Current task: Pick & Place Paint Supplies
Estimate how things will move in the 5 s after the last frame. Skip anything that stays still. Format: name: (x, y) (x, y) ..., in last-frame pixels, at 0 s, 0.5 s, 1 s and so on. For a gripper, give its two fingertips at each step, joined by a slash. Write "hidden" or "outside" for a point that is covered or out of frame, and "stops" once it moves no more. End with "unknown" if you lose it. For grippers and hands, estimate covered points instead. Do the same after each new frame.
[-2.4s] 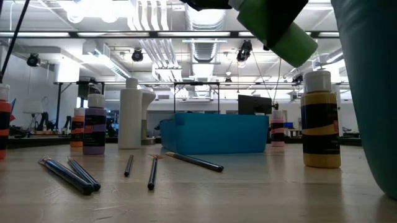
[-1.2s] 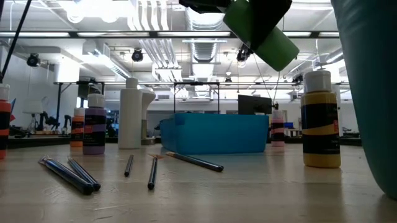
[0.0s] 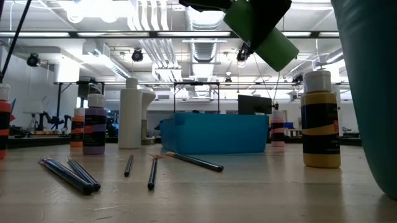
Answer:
light green paint bottle: (257, 32) (259, 25) (262, 20) (260, 24) (243, 46) (208, 63) (197, 82) (201, 99) (202, 105) (190, 107) (178, 108)
robot's left gripper: (233, 10)/(230, 7) (228, 16)/(226, 14) (229, 16)/(226, 13) (234, 5)/(231, 2) (220, 30)/(217, 28) (194, 44)/(192, 43) (189, 65)/(187, 63) (197, 81)/(197, 80) (200, 86)/(200, 84) (186, 84)/(186, 82) (174, 90)/(174, 88)
robot's right gripper: (254, 49)/(251, 53) (260, 16)/(259, 24) (255, 35)/(253, 39) (246, 33)/(246, 38) (253, 20)/(252, 30) outside/(266, 11) (283, 18)/(289, 28) (304, 41)/(309, 47) (314, 47)/(318, 53) stops

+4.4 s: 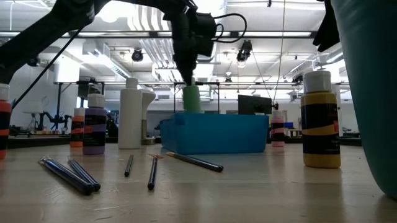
light green paint bottle: (192, 107) (179, 108) (175, 108) (169, 115) stops
robot's left gripper: (189, 86)/(188, 84) (177, 88)/(177, 85) (173, 85)/(172, 84) (168, 93)/(167, 92) (169, 94)/(168, 92) (170, 93)/(168, 90) (168, 85)/(166, 81) (160, 57)/(163, 54) (162, 30)/(164, 30) (142, 27)/(138, 26) (144, 36)/(129, 33)
robot's right gripper: (314, 46)/(318, 52) (314, 46)/(318, 52) (314, 46)/(318, 52) (314, 47)/(318, 52) (314, 46)/(318, 52) (314, 47)/(318, 52) (314, 47)/(319, 52) (316, 47)/(319, 52) (313, 44)/(318, 49) (310, 44)/(315, 47) (310, 43)/(312, 45)

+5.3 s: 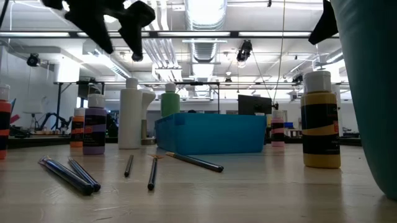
robot's left gripper: (139, 55)/(111, 52) (107, 72)/(64, 67) (108, 75)/(65, 67) (106, 64)/(66, 52) outside outside outside outside outside outside outside
robot's right gripper: (310, 43)/(311, 44) (309, 43)/(310, 44) (308, 42)/(309, 43) (308, 42)/(309, 43) (308, 42)/(309, 43) (303, 37)/(305, 39) stops

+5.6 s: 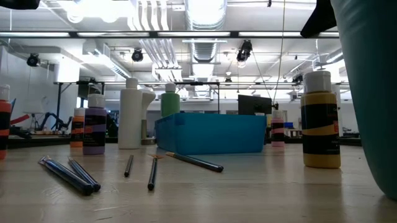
dark gray paint bottle: hidden hidden hidden hidden hidden hidden hidden (98, 31) (143, 38) (176, 34) (191, 32)
robot's left gripper: outside outside outside outside outside (10, 1)/outside (62, 9)/outside (106, 2)/outside (141, 14)/(137, 7) (174, 8)/(169, 2) (184, 6)/(179, 1)
robot's right gripper: (301, 36)/(303, 38) (301, 36)/(303, 38) (302, 37)/(303, 38) (302, 37)/(303, 38) (301, 36)/(303, 38) (294, 31)/(296, 33) (278, 20)/(277, 27) (255, 0)/(253, 11) outside/(207, 2) (196, 0)/(200, 14) (191, 1)/(195, 15)

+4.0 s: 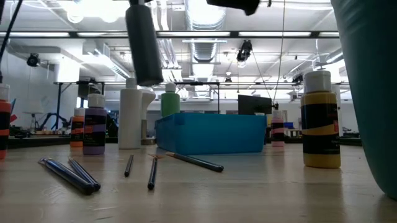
dark gray paint bottle: (143, 38) (176, 34) (191, 32) (191, 32) (193, 48) (194, 65) (194, 80) (197, 84) (192, 44) (189, 21) (189, 21)
robot's left gripper: (141, 14)/(137, 7) (174, 8)/(169, 2) (184, 6)/(179, 1) (184, 6)/(179, 0) (186, 23)/(183, 18) (190, 63)/(189, 61) (196, 70)/(195, 68) (194, 58)/(192, 55) (186, 14)/(181, 8) outside outside
robot's right gripper: outside/(207, 2) (196, 0)/(200, 14) (191, 1)/(195, 15) (193, 7)/(196, 21) (254, 23)/(254, 34) (272, 26)/(272, 36) (272, 40)/(273, 47) (265, 35)/(265, 42) (250, 34)/(248, 45) (222, 1)/(213, 24) (202, 3)/(194, 26)

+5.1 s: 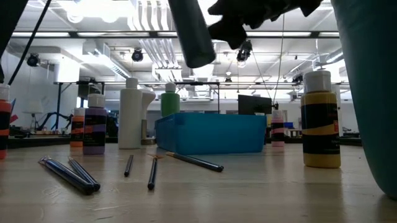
dark gray paint bottle: (189, 20) (133, 23) (78, 26) hidden hidden hidden (1, 82) (2, 84) (2, 85) stops
robot's left gripper: outside (122, 6)/outside outside outside outside outside outside outside (5, 24)/outside outside outside
robot's right gripper: (209, 12)/(201, 33) (250, 32)/(246, 45) (253, 30)/(250, 42) (250, 35)/(250, 46) stops

